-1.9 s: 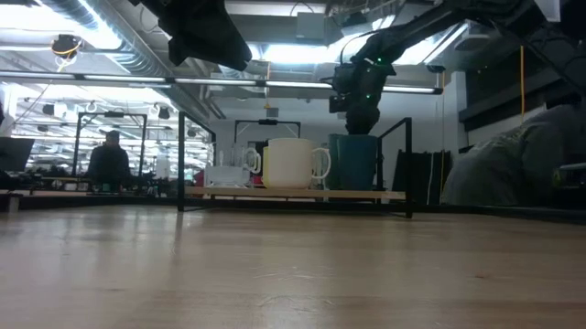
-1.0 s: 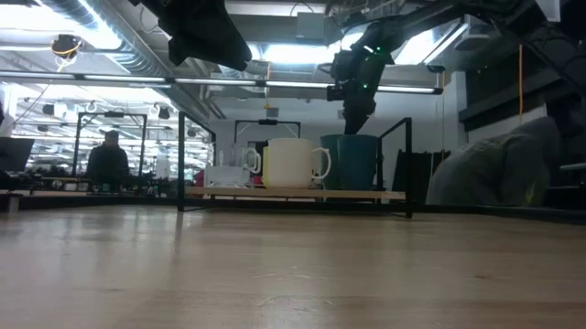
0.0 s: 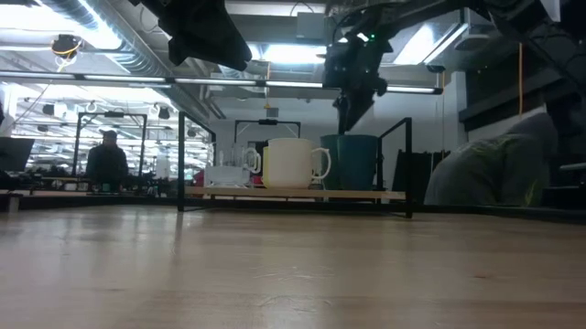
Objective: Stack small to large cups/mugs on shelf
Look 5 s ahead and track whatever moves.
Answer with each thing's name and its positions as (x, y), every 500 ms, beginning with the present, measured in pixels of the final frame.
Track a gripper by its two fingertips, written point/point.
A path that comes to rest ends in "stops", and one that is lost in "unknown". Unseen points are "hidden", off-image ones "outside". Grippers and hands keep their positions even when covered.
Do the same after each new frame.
robot's left gripper: (247, 69)/(252, 62) (247, 69)/(252, 62) (247, 69)/(252, 62) (247, 69)/(252, 62) (247, 69)/(252, 62) (247, 69)/(252, 62) (247, 69)/(252, 62) (247, 69)/(252, 62) (247, 69)/(252, 62) (247, 70)/(252, 62) (226, 16)/(226, 5)
robot's right gripper: (348, 133)/(343, 137) (349, 144)/(344, 147) (348, 149)/(343, 150) (348, 149)/(348, 149) (355, 148)/(355, 148) (356, 148)/(354, 148) (356, 142)/(353, 144) (359, 111)/(357, 115) (359, 70)/(357, 79) (379, 23)/(375, 37) (398, 27)/(395, 38)

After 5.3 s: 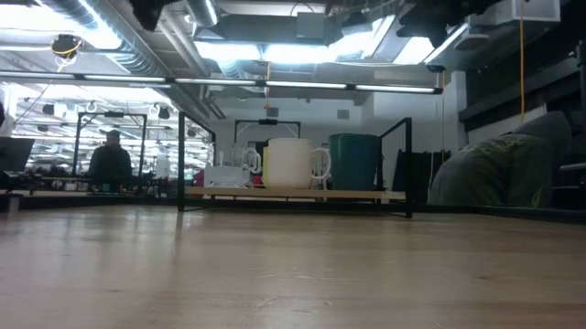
robot's left gripper: outside (181, 41)/(176, 30) (171, 62)/(165, 52) (155, 75)/(147, 65) stops
robot's right gripper: (402, 29)/(400, 39) (396, 55)/(394, 65) (399, 62)/(399, 71) (410, 68)/(410, 75) (412, 69)/(414, 75) (413, 69)/(414, 76) (413, 69)/(414, 76) outside/(437, 1) outside/(468, 12) outside/(479, 5) (498, 31)/(475, 47)

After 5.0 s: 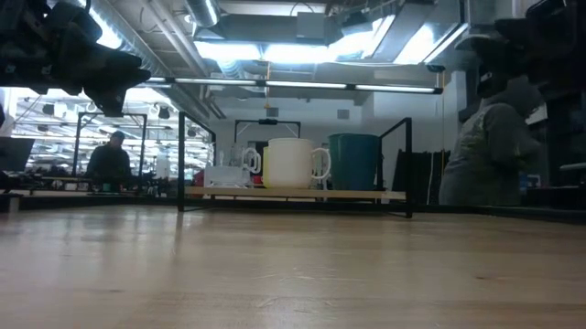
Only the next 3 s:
robot's right gripper: (498, 31)/(475, 47) (501, 47)/(479, 59) stops

